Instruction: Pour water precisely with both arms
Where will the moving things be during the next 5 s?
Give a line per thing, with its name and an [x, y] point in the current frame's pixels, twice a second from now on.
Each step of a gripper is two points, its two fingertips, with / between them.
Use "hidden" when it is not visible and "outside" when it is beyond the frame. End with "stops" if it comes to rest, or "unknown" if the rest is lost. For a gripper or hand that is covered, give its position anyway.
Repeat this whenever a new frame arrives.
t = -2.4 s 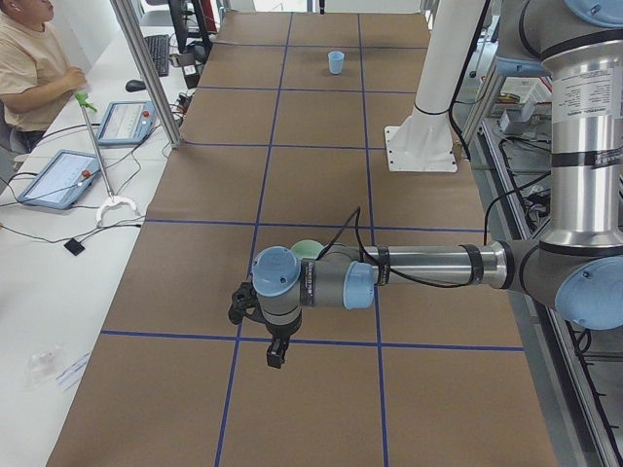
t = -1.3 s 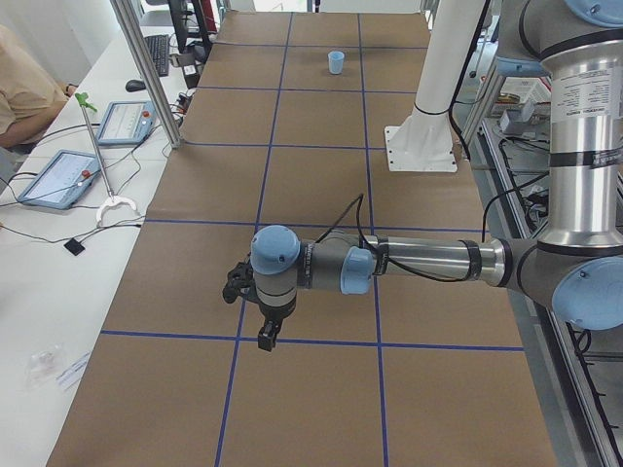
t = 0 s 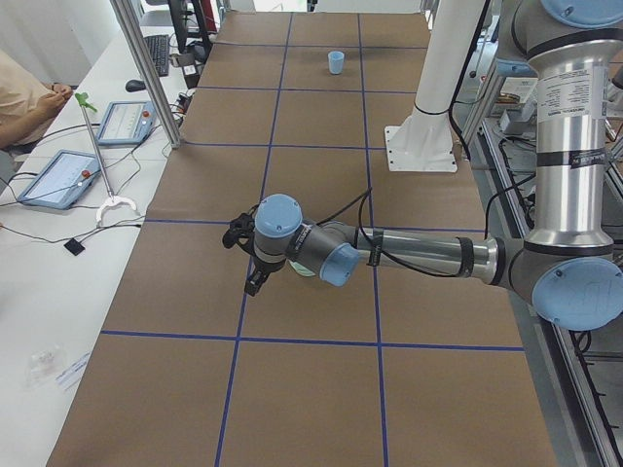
light green bowl: [308, 256] [308, 256] [308, 256] [308, 255] [309, 252] [303, 229] [302, 189] [302, 158] [304, 151] [306, 144] hidden
robot's left gripper: [254, 289]/[274, 262] [279, 289]/[290, 262] [295, 285]/[302, 260] [302, 283]/[308, 265] [306, 269]/[306, 269] [300, 240]/[300, 239] [292, 199]/[292, 198] [304, 163]/[304, 163] [304, 152]/[304, 151] [302, 152]/[304, 141] [305, 146]/[310, 129]

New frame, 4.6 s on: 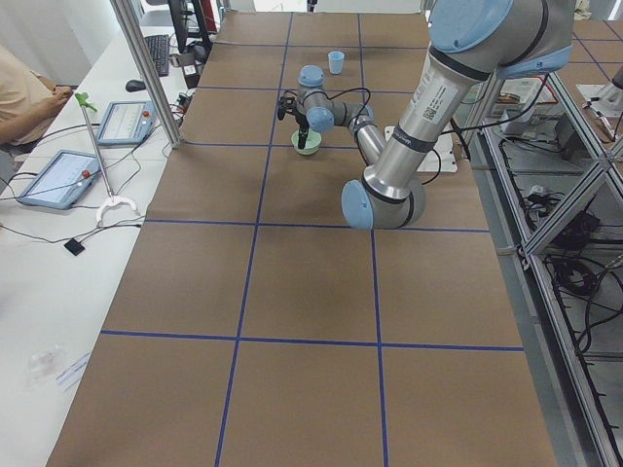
robot's left gripper: [302, 149]/[304, 134] [303, 154]/[310, 137] [279, 205]/[294, 187] [268, 260]/[285, 237] [268, 271]/[284, 247] stops
robot's right gripper: [311, 13]/[308, 5] [308, 19]/[307, 13] [315, 30]/[316, 25] [328, 41]/[332, 35] [332, 53]/[338, 44] [334, 55]/[342, 46] [338, 61]/[347, 51] [337, 65]/[346, 55] [336, 68]/[345, 58] [334, 68]/[343, 58] [329, 65]/[339, 55]

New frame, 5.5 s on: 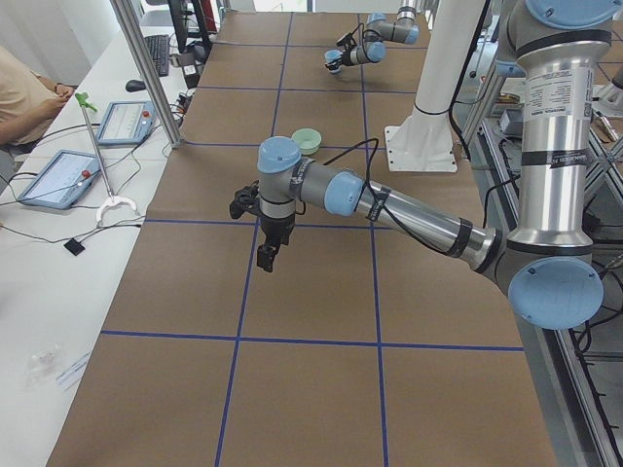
light blue cup: [333, 61] [324, 52] [313, 49] [301, 52] [300, 60] [301, 69] [304, 79] [307, 91] [309, 100] [311, 108] [313, 115]
robot's left gripper: [268, 271]/[284, 246] [269, 275]/[284, 250] [271, 293]/[285, 265] [268, 315]/[282, 282] [274, 323]/[286, 289] [276, 324]/[287, 290] [278, 326]/[288, 292] [283, 328]/[293, 293] [286, 330]/[296, 295] stops
robot's right gripper: [326, 67]/[335, 58] [318, 57]/[327, 51] [304, 53]/[312, 46] [294, 60]/[299, 51] [296, 69]/[295, 59] [301, 79]/[295, 70] [306, 91]/[297, 83] [311, 104]/[300, 96] [315, 113]/[304, 104] [317, 121]/[307, 111] [319, 127]/[309, 117]

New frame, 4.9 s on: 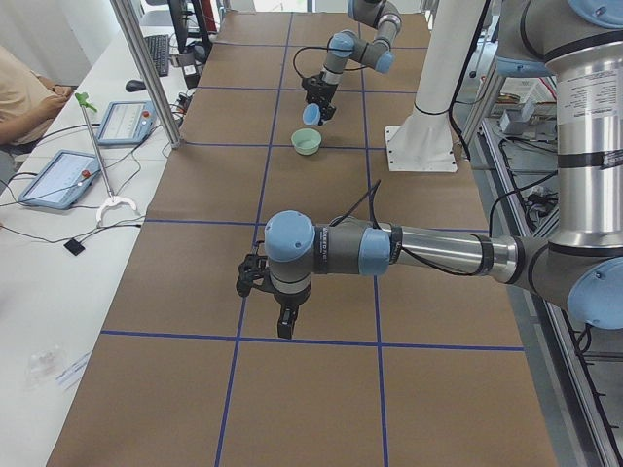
light blue cup: [312, 115] [313, 117] [313, 120] [314, 121] [315, 121] [314, 120] [308, 113] [301, 106] [295, 99] [292, 90] [290, 80]
robot's right gripper: [319, 126]/[309, 116] [320, 128]/[311, 118] [321, 130]/[312, 120] [322, 131]/[312, 121] [323, 131]/[314, 120] [323, 130]/[313, 120] [303, 115]/[295, 106] [298, 111]/[291, 102] [298, 110]/[290, 102] [295, 104]/[288, 96] [288, 91]/[283, 81]

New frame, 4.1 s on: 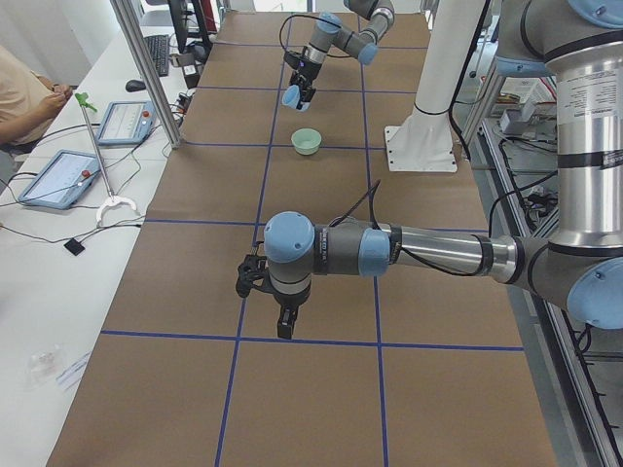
light blue cup: [294, 98] [292, 88] [289, 78] [288, 68] [289, 59] [290, 56] [292, 57] [292, 60] stops
robot's left gripper: [288, 332]/[297, 297] [288, 332]/[296, 297] [287, 332]/[296, 296] [288, 331]/[297, 296] [292, 329]/[300, 294] [293, 329]/[302, 294] [293, 329]/[302, 294] [293, 329]/[302, 294] [293, 328]/[302, 293] [287, 303]/[294, 268] [268, 259]/[280, 229]
robot's right gripper: [297, 110]/[290, 102] [294, 103]/[288, 94] [287, 89]/[283, 79] [287, 79]/[283, 71] [285, 67]/[283, 58] [288, 64]/[286, 55] [288, 64]/[287, 53] [287, 63]/[286, 52] [281, 52]/[280, 42] [275, 41]/[274, 33] [283, 26]/[281, 18]

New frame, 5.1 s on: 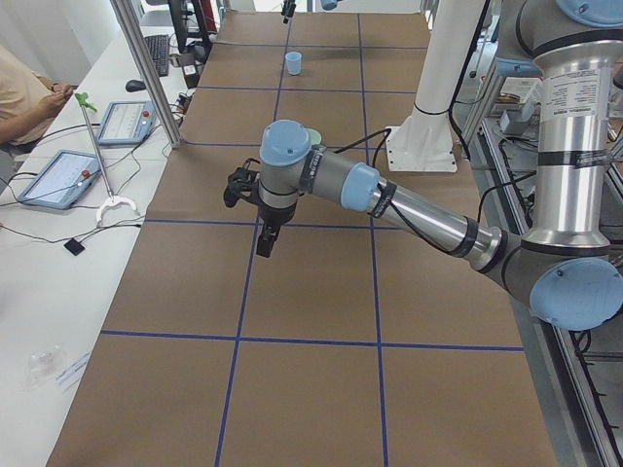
light green bowl: [307, 142] [307, 142] [307, 142] [307, 142] [307, 142] [307, 142] [307, 142] [305, 136] [304, 131] [302, 148] [301, 183]
robot's left gripper: [265, 254]/[278, 224] [259, 210]/[271, 184] [268, 176]/[275, 154] [295, 159]/[301, 141] [308, 156]/[309, 139] [308, 157]/[308, 142] [310, 154]/[310, 147] [308, 146]/[308, 146] [303, 139]/[303, 138] [300, 155]/[300, 155] [293, 193]/[293, 192]
robot's right gripper: [285, 24]/[282, 16] [294, 12]/[290, 3] [300, 3]/outside [302, 3]/outside stops

